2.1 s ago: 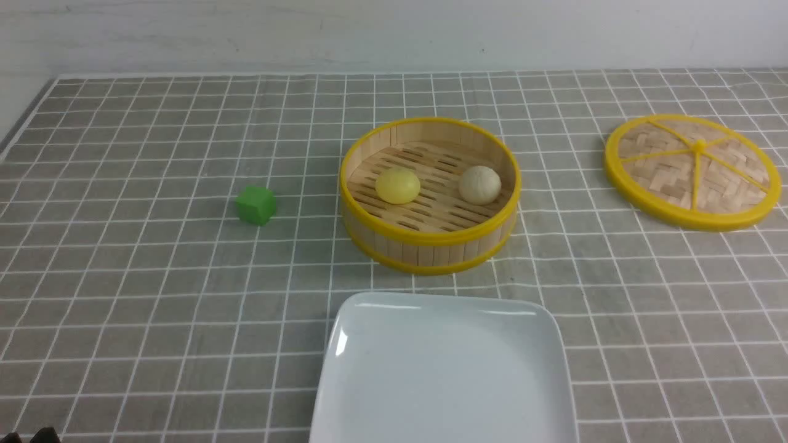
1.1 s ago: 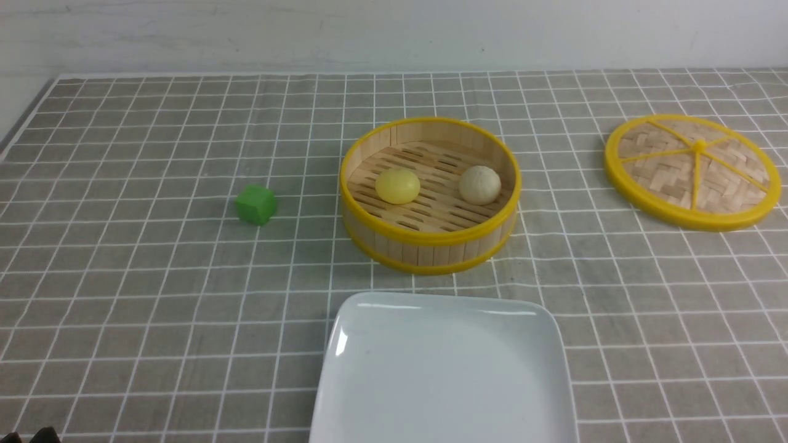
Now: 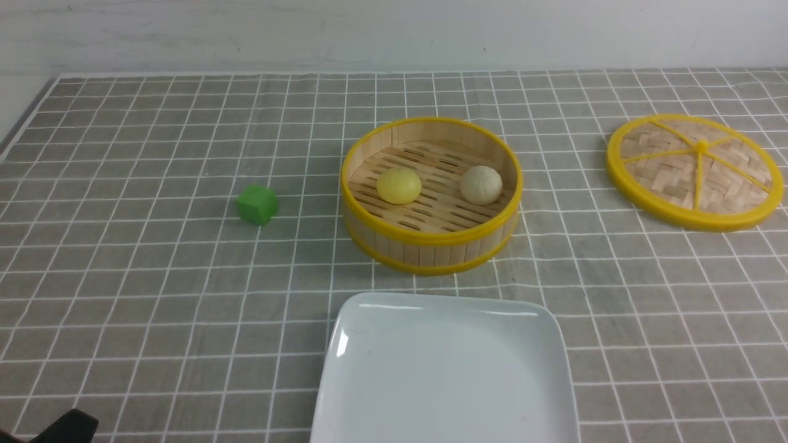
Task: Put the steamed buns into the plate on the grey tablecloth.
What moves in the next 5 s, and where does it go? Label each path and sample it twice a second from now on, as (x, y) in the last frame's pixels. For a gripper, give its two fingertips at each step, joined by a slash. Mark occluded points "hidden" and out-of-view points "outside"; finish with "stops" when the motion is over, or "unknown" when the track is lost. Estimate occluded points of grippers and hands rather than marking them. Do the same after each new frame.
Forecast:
white steamed bun: (480, 185) (480, 185) (480, 185) (480, 185) (480, 182) (488, 156) (549, 241) (511, 392) stops
robot's left gripper: outside/(87, 425) (67, 429)/(77, 411) (54, 413)/(65, 397) outside/(85, 433) (71, 435)/(98, 417) (82, 442)/(109, 424) (76, 441)/(104, 423) (74, 433)/(102, 416) (112, 349)/(137, 340) (299, 212)/(299, 212) (382, 155)/(407, 153)
robot's right gripper: outside (770, 397)/(772, 397) (574, 248)/(595, 245) (461, 168)/(493, 159) (462, 176)/(489, 169) (478, 121)/(481, 121) (538, 218)/(542, 218) (483, 381)/(511, 367) (615, 288)/(621, 284) (756, 428)/(756, 428) outside

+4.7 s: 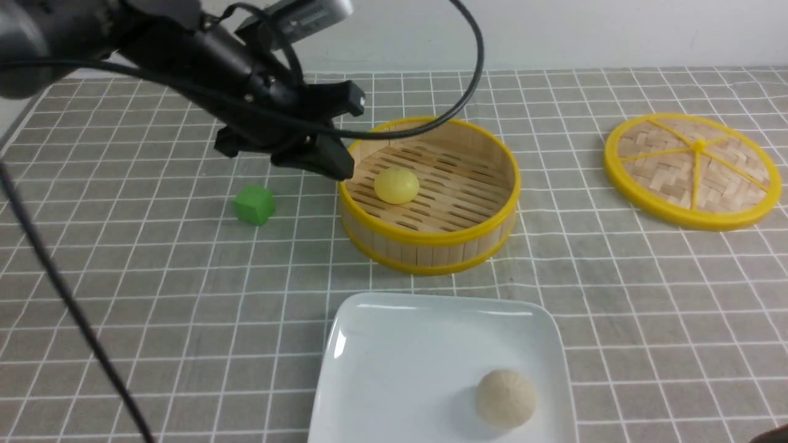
yellow steamed bun: (398, 186) (396, 185) (390, 172) (395, 169) (407, 279) (386, 402) (384, 416) stops
robot's left gripper: (347, 173)/(348, 173) (385, 173)/(417, 172) (392, 192)/(408, 191) (385, 133)/(387, 133) (390, 326)/(392, 327) (382, 395)/(388, 397) (378, 363)/(430, 372) (379, 310)/(382, 311) (378, 311)/(378, 311) (369, 305)/(371, 305) (364, 302)/(367, 303)
robot's right gripper: outside (739, 435)/(740, 434) (739, 435)/(740, 434) (734, 435)/(736, 434) outside/(739, 441) outside outside outside outside outside outside

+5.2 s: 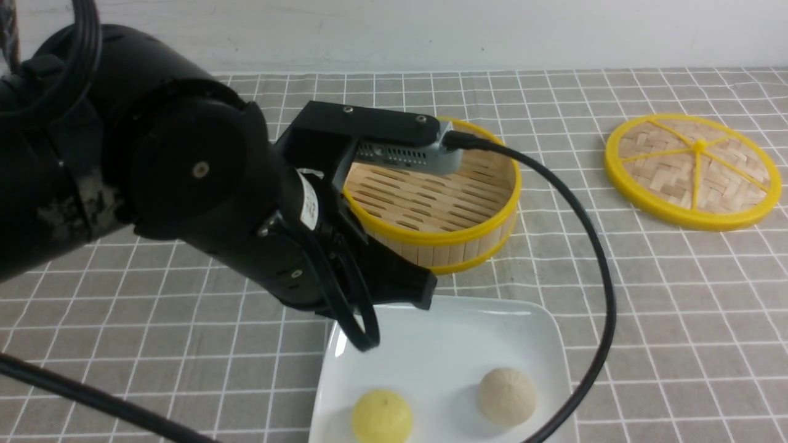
robot's left gripper: (360, 299)/(364, 300) (358, 298)/(364, 299) (358, 292)/(365, 294) (202, 206)/(212, 209) (7, 333)/(8, 333) (202, 352)/(203, 353) (200, 360)/(203, 361) (88, 382)/(92, 383) outside outside outside

